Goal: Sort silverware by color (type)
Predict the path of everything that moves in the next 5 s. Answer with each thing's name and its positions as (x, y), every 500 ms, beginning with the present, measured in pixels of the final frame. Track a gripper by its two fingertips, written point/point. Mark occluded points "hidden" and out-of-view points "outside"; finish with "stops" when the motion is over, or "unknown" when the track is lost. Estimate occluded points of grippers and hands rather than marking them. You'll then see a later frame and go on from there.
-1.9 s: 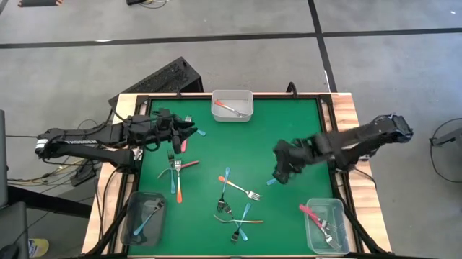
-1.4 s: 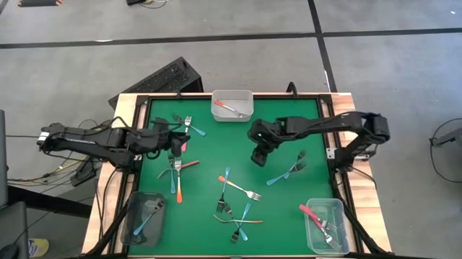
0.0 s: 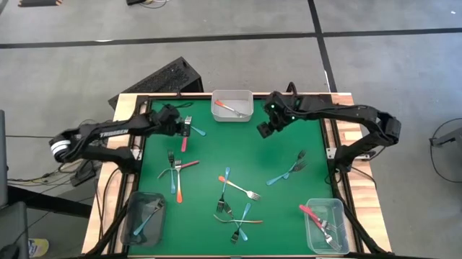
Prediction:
pink-handled fork: (186, 134) (190, 134) (191, 134) (193, 135) (189, 136) (191, 132) (211, 137) (230, 143) (240, 147) (241, 144) (250, 140)
robot's left gripper: (180, 128)/(185, 129) (184, 133)/(189, 135) (189, 129)/(193, 130) (191, 130)/(196, 130) (191, 130)/(191, 130) (196, 127)/(196, 127) (220, 132)/(220, 132) (235, 143)/(235, 143) (243, 145)/(243, 145) (243, 142)/(243, 142) (243, 138)/(243, 141)
robot's right gripper: (259, 134)/(265, 131) (255, 142)/(263, 139) (264, 143)/(271, 141) (274, 148)/(282, 145) (275, 146)/(283, 142) (266, 140)/(272, 135) (243, 132)/(245, 128) (236, 141)/(235, 136) (234, 140)/(234, 138) (234, 134)/(234, 133) (237, 129)/(237, 128)

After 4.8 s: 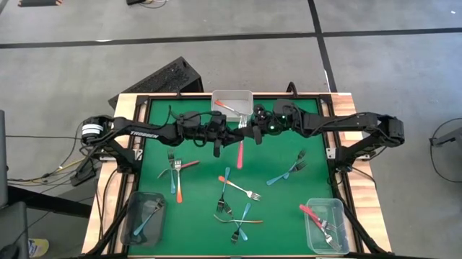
pink-handled fork: (241, 142) (262, 138) (282, 140) (295, 163) (301, 176) (302, 190) (313, 212) (318, 223) (320, 227) stops
robot's left gripper: (243, 139)/(243, 140) (234, 137)/(234, 139) (219, 115)/(220, 118) (215, 117)/(216, 119) (214, 126)/(216, 128) (193, 132)/(194, 134) (178, 146)/(179, 148) (178, 154)/(179, 156) (178, 152)/(179, 154) (180, 148)/(181, 150) (188, 146)/(189, 147)
robot's right gripper: (235, 130)/(235, 130) (253, 117)/(253, 117) (273, 131)/(273, 131) (286, 163)/(286, 163) (287, 170)/(287, 170) (290, 181)/(290, 181) (301, 201)/(302, 201) (303, 220)/(304, 219) (314, 217)/(316, 215) (298, 205)/(305, 201) (285, 176)/(292, 170)

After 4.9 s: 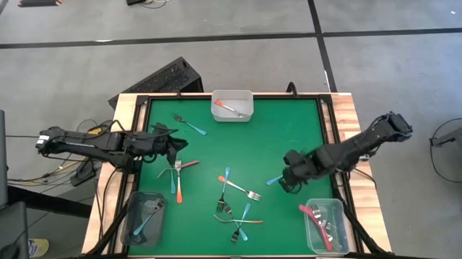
orange-handled fork: (240, 188) (240, 188) (240, 188) (240, 188) (240, 188) (240, 188) (243, 182) (244, 139) (238, 113) (233, 109) (230, 107)
robot's left gripper: (187, 142)/(188, 143) (187, 150)/(188, 152) (190, 153)/(191, 154) (201, 159)/(202, 160) (201, 171)/(201, 173) (196, 184)/(196, 186) (189, 188)/(189, 191) (193, 172)/(194, 175) (191, 141)/(193, 143) (179, 137)/(181, 137) (174, 143)/(176, 144)
robot's right gripper: (287, 179)/(294, 174) (290, 173)/(293, 165) (285, 171)/(286, 165) (269, 172)/(272, 167) (249, 187)/(251, 179) (239, 193)/(241, 186) (245, 183)/(245, 183) (248, 135)/(248, 135) (239, 110)/(239, 110) (232, 104)/(233, 100) (227, 106)/(230, 99)

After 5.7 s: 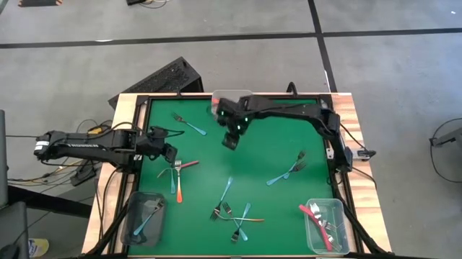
orange-handled fork: (240, 219) (240, 219) (240, 219) (240, 219) (240, 219) (240, 219) (240, 219) (235, 207) (235, 174) (235, 136) (229, 125)
blue-handled fork: (223, 198) (223, 198) (223, 198) (223, 198) (223, 198) (223, 198) (223, 198) (219, 194) (216, 166) (214, 133) (219, 146)
robot's left gripper: (174, 148)/(176, 149) (180, 152)/(182, 153) (182, 156)/(183, 158) (181, 159)/(182, 162) (180, 161)/(181, 163) (177, 168)/(178, 170) (177, 166)/(178, 168) (177, 165)/(179, 167) (178, 162)/(180, 163) (178, 162)/(180, 163) (178, 157)/(180, 158)
robot's right gripper: (228, 142)/(231, 136) (242, 171)/(246, 164) (254, 191)/(259, 186) (244, 215)/(249, 208) (240, 218)/(242, 210) (249, 220)/(250, 214) (257, 224)/(258, 218) (256, 213)/(256, 213) (246, 143)/(246, 142) (247, 138)/(247, 138) (257, 162)/(257, 162)

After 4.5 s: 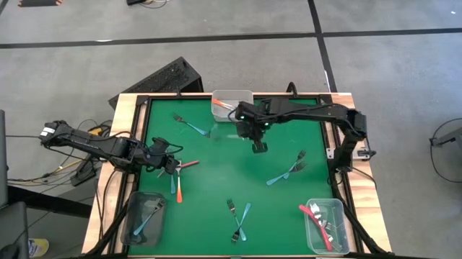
orange-handled fork: (235, 136) (229, 125) (223, 113) (224, 104) (232, 103) (232, 109) stops
blue-handled fork: (214, 133) (219, 146) (224, 158) (227, 165) stops
robot's left gripper: (178, 162)/(180, 163) (178, 157)/(180, 158) (180, 158)/(181, 159) (181, 157)/(183, 158) (181, 151)/(183, 152) (180, 147)/(182, 147) (184, 146)/(186, 148) (205, 156)/(206, 159) (221, 159)/(225, 165) (230, 163)/(233, 168) (233, 161)/(236, 166)
robot's right gripper: (247, 138)/(247, 138) (257, 162)/(257, 162) (245, 144)/(245, 144) (235, 105)/(235, 105) (241, 107)/(242, 104) (246, 113)/(250, 107) (255, 139)/(259, 134) (258, 161)/(264, 159) (270, 163)/(277, 160) (275, 157)/(283, 153) (294, 167)/(301, 163)

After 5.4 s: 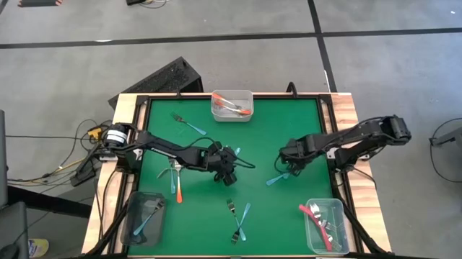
blue-handled fork: (286, 173) (286, 173) (285, 169) (287, 160) (289, 157) (290, 156) (291, 154) (263, 153) (247, 148) (245, 141) (245, 141)
robot's left gripper: (233, 160)/(235, 165) (233, 161)/(235, 166) (230, 162)/(232, 167) (230, 163)/(232, 168) (228, 166)/(230, 172) (227, 167)/(230, 172) (227, 166)/(229, 172) (231, 160)/(234, 165) (238, 138)/(241, 143) (239, 126)/(242, 130) (241, 124)/(241, 125)
robot's right gripper: (300, 161)/(305, 155) (302, 160)/(307, 154) (301, 169)/(306, 164) (301, 171)/(301, 171) (290, 161)/(295, 158) (288, 157)/(293, 155) (290, 159)/(294, 158) (258, 153)/(259, 153) (244, 146)/(244, 146) stops

